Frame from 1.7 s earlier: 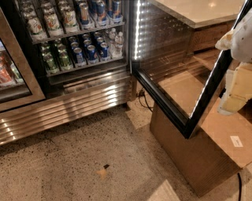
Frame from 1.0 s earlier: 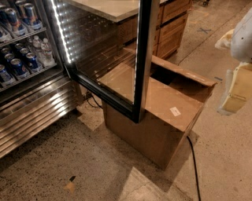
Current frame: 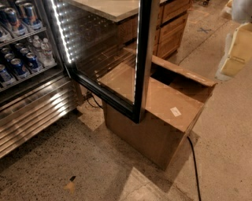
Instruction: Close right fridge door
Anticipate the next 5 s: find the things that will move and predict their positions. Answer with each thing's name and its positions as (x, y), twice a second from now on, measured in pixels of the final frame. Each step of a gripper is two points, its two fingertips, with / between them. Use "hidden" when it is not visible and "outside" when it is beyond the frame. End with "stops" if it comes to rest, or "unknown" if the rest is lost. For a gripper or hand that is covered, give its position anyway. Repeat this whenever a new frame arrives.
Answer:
steel-framed glass fridge door: (110, 50) (110, 50) (110, 50) (119, 51) (128, 55) (131, 59) (132, 60) (132, 60) (132, 60) (133, 62) (161, 68)
robot gripper: (219, 78)/(221, 14) (209, 78)/(210, 25) (198, 78)/(199, 37) (192, 79)/(191, 45) (192, 79)/(191, 45) (192, 79)/(192, 45) (190, 79)/(191, 48) (187, 77)/(188, 56) (186, 72)/(186, 62) (187, 69)/(185, 65) (188, 68)/(186, 65)

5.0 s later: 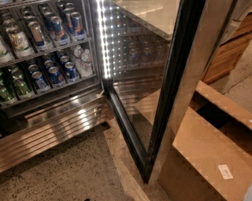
steel-framed glass fridge door: (161, 68) (184, 72) (186, 68) (187, 63) (196, 65) (197, 68) (197, 72) (197, 75) (197, 71) (196, 66) (195, 60)

